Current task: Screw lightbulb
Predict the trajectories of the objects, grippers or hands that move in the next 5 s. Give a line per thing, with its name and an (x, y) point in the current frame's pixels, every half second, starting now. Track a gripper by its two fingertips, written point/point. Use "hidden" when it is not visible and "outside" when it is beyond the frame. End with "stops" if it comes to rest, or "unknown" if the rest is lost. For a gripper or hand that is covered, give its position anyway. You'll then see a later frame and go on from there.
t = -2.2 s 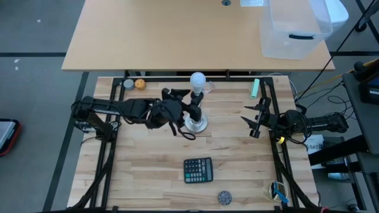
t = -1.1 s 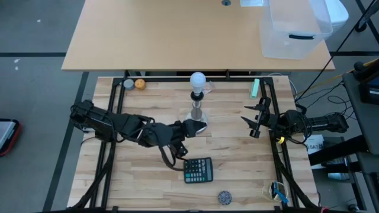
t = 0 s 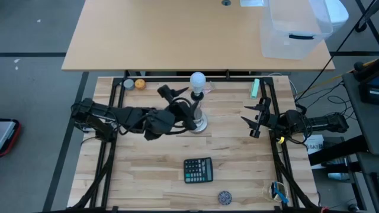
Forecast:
robot's left gripper: (188, 86)/(198, 99) (186, 87)/(197, 99) (206, 112)/(211, 129) (213, 93)/(220, 110) (224, 95)/(230, 112) (212, 96)/(216, 115) (179, 81)/(185, 97) (173, 71)/(181, 81) (174, 70)/(181, 80) (176, 73)/(182, 83) (178, 76)/(183, 85)

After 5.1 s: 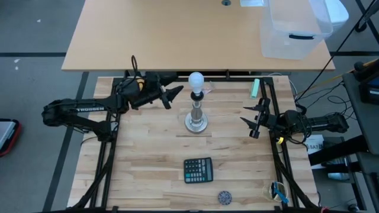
robot's left gripper: (178, 76)/(183, 85) (179, 77)/(182, 88) (179, 77)/(181, 89) (181, 81)/(183, 92) (181, 80)/(183, 93) (181, 80)/(183, 92) (181, 81)/(184, 93) (179, 76)/(183, 88) (181, 79)/(182, 93) (182, 81)/(184, 95) (180, 77)/(183, 90)
robot's right gripper: (240, 117)/(243, 108) (240, 117)/(243, 108) (240, 117)/(243, 108) (240, 117)/(243, 108) (239, 117)/(242, 108) (239, 117)/(242, 108) (239, 117)/(242, 108) (240, 118)/(242, 108) (243, 115)/(244, 106) (244, 114)/(246, 105) (247, 109)/(249, 101)

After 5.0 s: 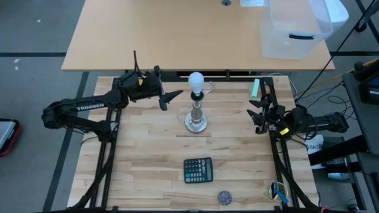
robot's left gripper: (180, 77)/(183, 90) (180, 74)/(181, 86) (179, 71)/(180, 83) (181, 71)/(182, 83) (183, 72)/(184, 84) (186, 72)/(187, 85) (186, 72)/(187, 84) (187, 73)/(187, 86) (190, 75)/(191, 87) (191, 76)/(191, 89) (192, 78)/(191, 92)
robot's right gripper: (247, 109)/(249, 101) (241, 100)/(245, 91) (218, 87)/(223, 79) (207, 78)/(211, 72) (205, 75)/(207, 71) (204, 76)/(206, 73) (204, 77)/(206, 73) (204, 77)/(206, 73) (204, 77)/(206, 73) (203, 79)/(205, 75) (203, 81)/(204, 77)

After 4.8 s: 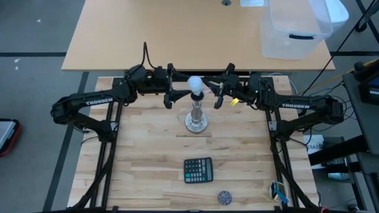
robot's left gripper: (192, 78)/(191, 91) (192, 78)/(191, 91) (192, 78)/(191, 92) (195, 79)/(195, 92) (196, 80)/(195, 94) (196, 80)/(195, 94) (203, 82)/(202, 96) (203, 84)/(202, 97) (201, 84)/(200, 98) (197, 83)/(197, 97) (195, 83)/(194, 98)
robot's right gripper: (203, 80)/(204, 76) (202, 82)/(204, 78) (202, 85)/(203, 81) (201, 88)/(202, 85) (202, 88)/(204, 85) (205, 84)/(206, 81) (206, 83)/(209, 76) stops

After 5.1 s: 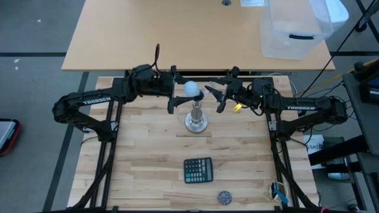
robot's right gripper: (205, 85)/(208, 77) (205, 85)/(208, 77) (205, 85)/(208, 78) (205, 86)/(208, 79) (205, 86)/(208, 79) (205, 87)/(208, 80) (205, 85)/(208, 77) (206, 80)/(209, 73) (205, 83)/(208, 76) (204, 89)/(207, 81) (203, 93)/(205, 85)

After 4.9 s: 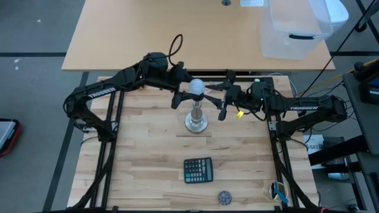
robot's right gripper: (203, 94)/(205, 86) (207, 81)/(211, 73) (203, 82)/(207, 75) (202, 84)/(205, 76) (200, 90)/(204, 82) (202, 89)/(205, 82) (203, 89)/(206, 81) (203, 90)/(206, 82) (202, 92)/(205, 85) (203, 99)/(205, 92) (196, 111)/(199, 105)

